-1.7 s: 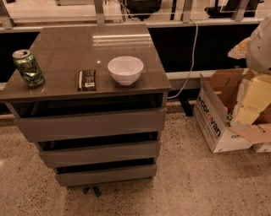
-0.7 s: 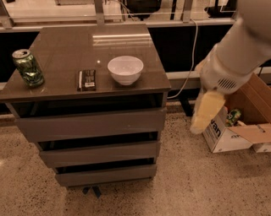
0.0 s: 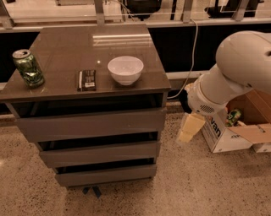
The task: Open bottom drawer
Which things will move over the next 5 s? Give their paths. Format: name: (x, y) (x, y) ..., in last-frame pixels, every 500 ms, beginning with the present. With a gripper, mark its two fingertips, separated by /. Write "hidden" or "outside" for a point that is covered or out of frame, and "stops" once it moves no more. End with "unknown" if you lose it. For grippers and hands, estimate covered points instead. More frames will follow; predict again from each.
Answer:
robot gripper with yellow fingers: (185, 88)/(180, 144) (179, 93)/(176, 146) (174, 99)/(169, 150) (170, 104)/(163, 153) (168, 106)/(161, 156) (157, 121)/(150, 164) (152, 127)/(146, 169) (149, 131)/(143, 174) (146, 142)/(139, 185) (144, 142)/(138, 185) (143, 141)/(137, 185)

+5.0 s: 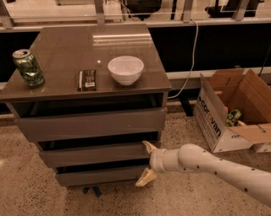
robot gripper with yellow fingers: (143, 141)/(137, 185) (138, 148)/(135, 190) (133, 154)/(133, 195) (133, 157)/(133, 197) (132, 159)/(133, 199) (129, 164)/(133, 203) (128, 167)/(134, 205) (128, 167)/(134, 204) (131, 165)/(134, 202) (133, 162)/(134, 198) (134, 161)/(134, 194)

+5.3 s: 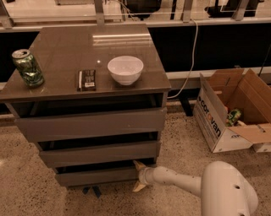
gray bottom drawer: (106, 173) (106, 173) (106, 175) (106, 177) (106, 180) stops
robot gripper with yellow fingers: (134, 161)/(133, 191) (133, 161)/(133, 189) (132, 166)/(133, 190) (131, 172)/(133, 194) (130, 180)/(133, 201) (132, 181)/(135, 204) (131, 178)/(134, 204) (131, 174)/(134, 206) (130, 170)/(134, 208) (130, 172)/(133, 206) (129, 174)/(133, 203)

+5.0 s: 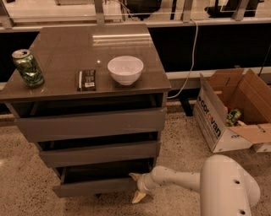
gray bottom drawer: (106, 180) (106, 180) (105, 182) (105, 183) (105, 183) (105, 183) (105, 183) (105, 183) (105, 183) (105, 185) (105, 188)
robot gripper with yellow fingers: (129, 174)/(133, 203) (129, 176)/(133, 204) (128, 180)/(134, 207) (128, 182)/(134, 210) (129, 181)/(135, 210) (129, 173)/(137, 209) (127, 171)/(135, 208) (127, 179)/(132, 201) (127, 181)/(130, 198) (128, 185)/(131, 202) (127, 192)/(131, 208)

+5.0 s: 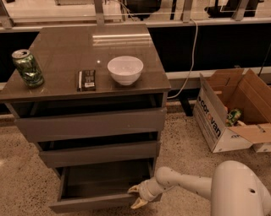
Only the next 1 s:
robot gripper with yellow fingers: (127, 192)/(131, 208) (127, 193)/(132, 212) (126, 193)/(132, 214)

